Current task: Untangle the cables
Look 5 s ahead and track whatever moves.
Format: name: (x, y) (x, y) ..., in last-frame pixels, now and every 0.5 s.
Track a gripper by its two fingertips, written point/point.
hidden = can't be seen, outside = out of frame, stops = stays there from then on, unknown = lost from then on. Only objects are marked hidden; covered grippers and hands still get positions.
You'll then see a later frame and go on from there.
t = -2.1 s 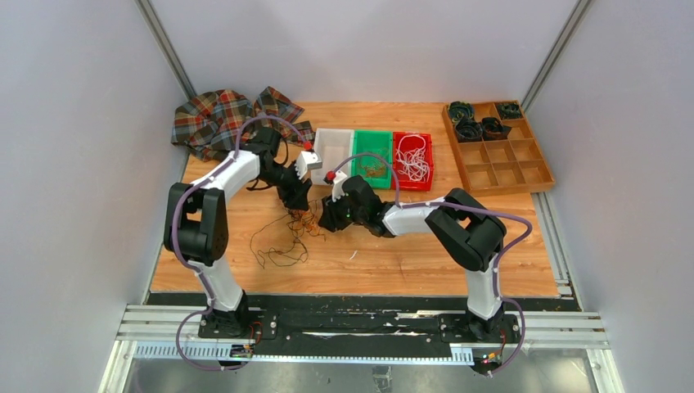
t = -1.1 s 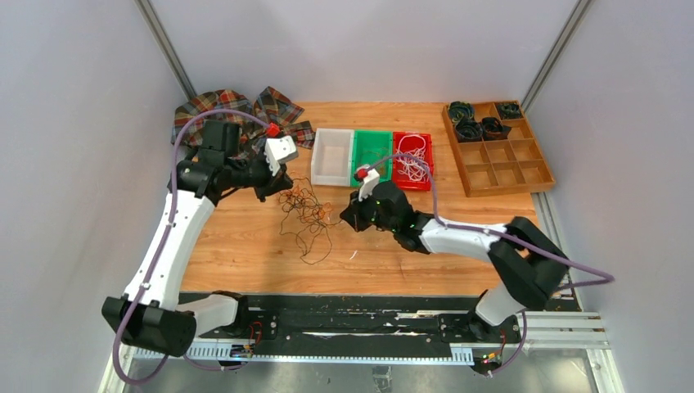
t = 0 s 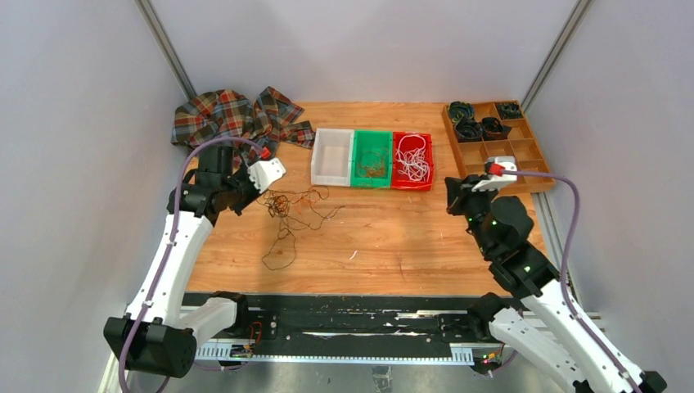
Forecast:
orange cable: (330, 200) (417, 173) (436, 162) (523, 134) (574, 120) (488, 97) (402, 74) (386, 105) (375, 138) (373, 160) (373, 164)
orange cable: (284, 203) (260, 219) (253, 228) stops
thin black cable tangle: (291, 221) (274, 232) (264, 241) (258, 241) stops
robot's left gripper: (249, 194)/(250, 194) (231, 212)/(232, 212) (222, 221)/(222, 222) (219, 216)/(219, 216) (227, 206)/(227, 206) (239, 200)/(240, 200) (242, 204)/(243, 204) stops
robot's right gripper: (448, 177)/(449, 177) (512, 136)/(513, 136) (554, 94)/(555, 94) (593, 61)/(595, 62) (590, 40)/(591, 40) (444, 35)/(445, 35) (406, 39)/(408, 39) (406, 41)/(407, 41) (384, 89)/(385, 89) (376, 132)/(377, 132) (372, 147)/(373, 147)

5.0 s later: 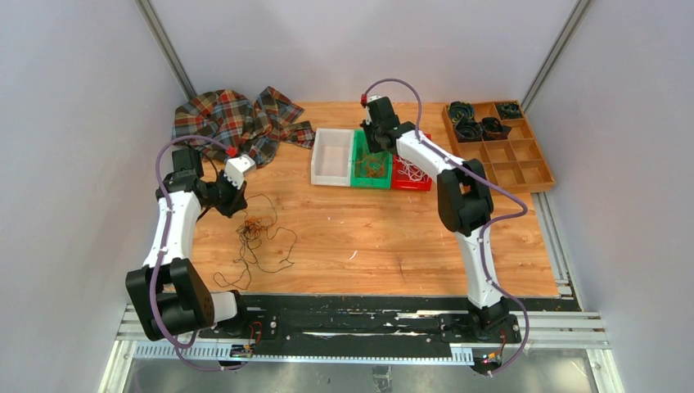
orange cable: (252, 228) (253, 225) (255, 222) (256, 207) (271, 211) (286, 214) (283, 225) (284, 219) (295, 213) (300, 203) (304, 193)
thin black cable tangle: (256, 243) (257, 240) (259, 237) (264, 221) (278, 225) (292, 228) (284, 244) (280, 232) (301, 230) (302, 220) (303, 209)
robot's left gripper: (247, 205)/(247, 205) (247, 204)/(247, 205) (248, 201)/(248, 202) (256, 182)/(256, 182) (276, 185)/(276, 185) (282, 195)/(282, 195) (286, 200)/(286, 200) (288, 200)/(288, 201) (289, 204)/(289, 204) (285, 215)/(285, 216) (261, 207)/(274, 239)
robot's right gripper: (371, 147)/(373, 146) (368, 139)/(383, 134) (356, 160)/(366, 156) (367, 165)/(369, 164) (349, 164)/(367, 155) (308, 214)/(318, 201) (293, 233)/(298, 220) (291, 224)/(294, 220) (310, 202)/(310, 202) (328, 190)/(329, 190) (321, 175)/(322, 175)

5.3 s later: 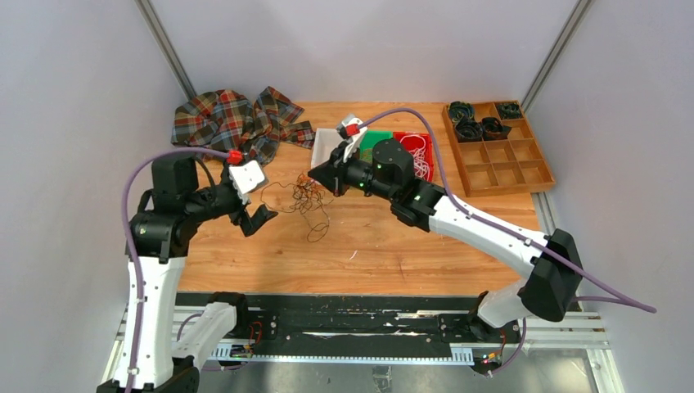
orange cable: (306, 188) (291, 210) (293, 218) (294, 207) (305, 183) (315, 179) (299, 185) (288, 206) (285, 221) (282, 215) (278, 190)
thin black cable tangle: (304, 204) (292, 233) (295, 237) (300, 226) (308, 218) (298, 229) (288, 222) (286, 230) (286, 240) (290, 242) (293, 245)
robot's left gripper: (262, 177)/(279, 211) (278, 197)/(288, 227) (286, 214)/(290, 232) (285, 214)/(286, 215) (274, 207)/(274, 207) (273, 212)/(273, 212) (276, 192)/(276, 192) (284, 196)/(284, 197) (283, 194)/(283, 194) (279, 189)/(279, 189) (269, 162)/(269, 162)
robot's right gripper: (308, 173)/(309, 173) (290, 192)/(291, 192) (286, 196)/(287, 196) (292, 197)/(292, 196) (339, 159)/(339, 159) (350, 162)/(351, 161) (350, 159)/(352, 159) (300, 205)/(309, 185) (290, 211)/(297, 188) (282, 204)/(295, 188) (305, 231)/(320, 217)

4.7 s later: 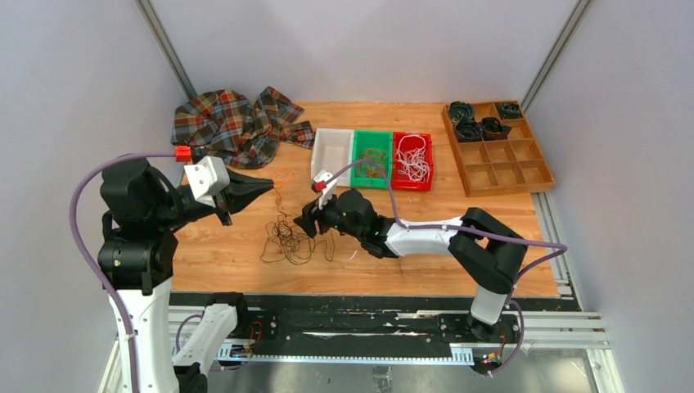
orange cable: (281, 208) (274, 172) (276, 177) (276, 181) (275, 184) (280, 217) (298, 198) (303, 190) (309, 182) (327, 161) (383, 117)
thin black cable tangle: (292, 242) (294, 249) (294, 250) (295, 252) (295, 251) (297, 242) (310, 211) (307, 213) (304, 215) (298, 214) (281, 216)
robot's left gripper: (274, 182)/(275, 182) (265, 149)/(265, 149) (265, 151)/(266, 151) (264, 153)/(264, 153) (264, 155)/(264, 155) (264, 158)/(283, 197) (269, 186)/(288, 217) (296, 222)/(300, 249) (297, 224)/(297, 225) (273, 228)/(273, 228) (245, 243)/(245, 243)
robot's right gripper: (294, 219)/(307, 205) (304, 217)/(320, 200) (274, 201)/(285, 180) (298, 218)/(311, 195) (274, 218)/(280, 197) (277, 189)/(277, 188) (286, 159)/(287, 158) (285, 155)/(285, 154) (280, 158)/(281, 157) (341, 103)/(341, 103) (393, 75)/(393, 75)

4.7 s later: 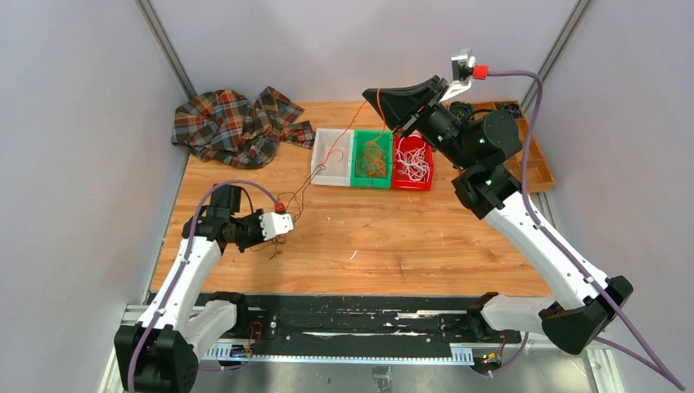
orange cable: (349, 135) (416, 100) (387, 113) (375, 146) (371, 159) (372, 162) (372, 162) hidden (372, 162) stops
thin black cable tangle: (292, 211) (271, 220) (277, 212) (275, 224) (280, 232) (284, 231) (285, 230) (290, 240) (294, 250) stops
robot's left gripper: (262, 236)/(262, 236) (233, 247)/(233, 247) (243, 212)/(243, 212) (256, 209)/(256, 210) (266, 212)/(267, 213) (270, 212)/(271, 213) (273, 212)/(273, 214) (276, 209)/(277, 212) (274, 206)/(278, 218) (268, 216)/(275, 237) (276, 224)/(281, 250)
robot's right gripper: (365, 90)/(366, 89) (429, 51)/(429, 51) (405, 70)/(406, 69) (382, 108)/(383, 108) (376, 129)/(377, 129) (372, 141)/(385, 134) (360, 132)/(377, 122) (332, 156)/(348, 134) (303, 221)/(310, 198) (305, 241)/(311, 230) (306, 244)/(306, 243)

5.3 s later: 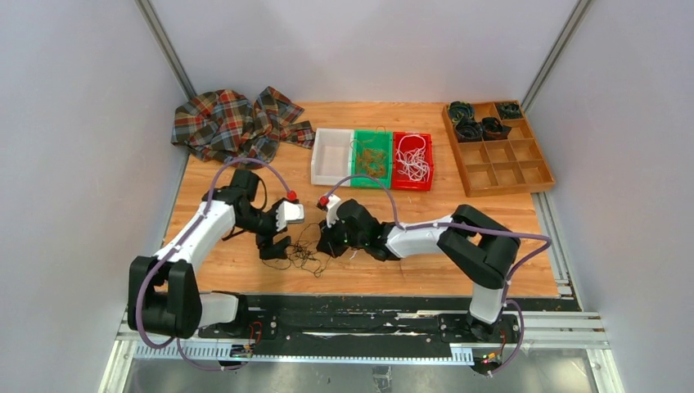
thin black cable tangle: (297, 253) (296, 243) (293, 241) (298, 242) (308, 241) (314, 239) (313, 236) (311, 233) (303, 229) (296, 225) (293, 223)
robot's left gripper: (286, 231)/(288, 256) (294, 238)/(295, 243) (296, 235)/(296, 235) (290, 224)/(293, 249) (292, 219)/(295, 245) (306, 228)/(307, 241) (312, 239)/(312, 239) (297, 223)/(297, 223) (271, 210)/(271, 210) (252, 204)/(252, 204) (239, 210)/(239, 210)
robot's right gripper: (316, 248)/(317, 248) (310, 252)/(319, 244) (307, 247)/(317, 242) (301, 240)/(312, 235) (318, 239)/(319, 239) (316, 244)/(317, 243) (316, 244)/(317, 243) (334, 231)/(334, 231) (364, 225)/(365, 225) (413, 200)/(414, 200) (484, 175)/(485, 175)

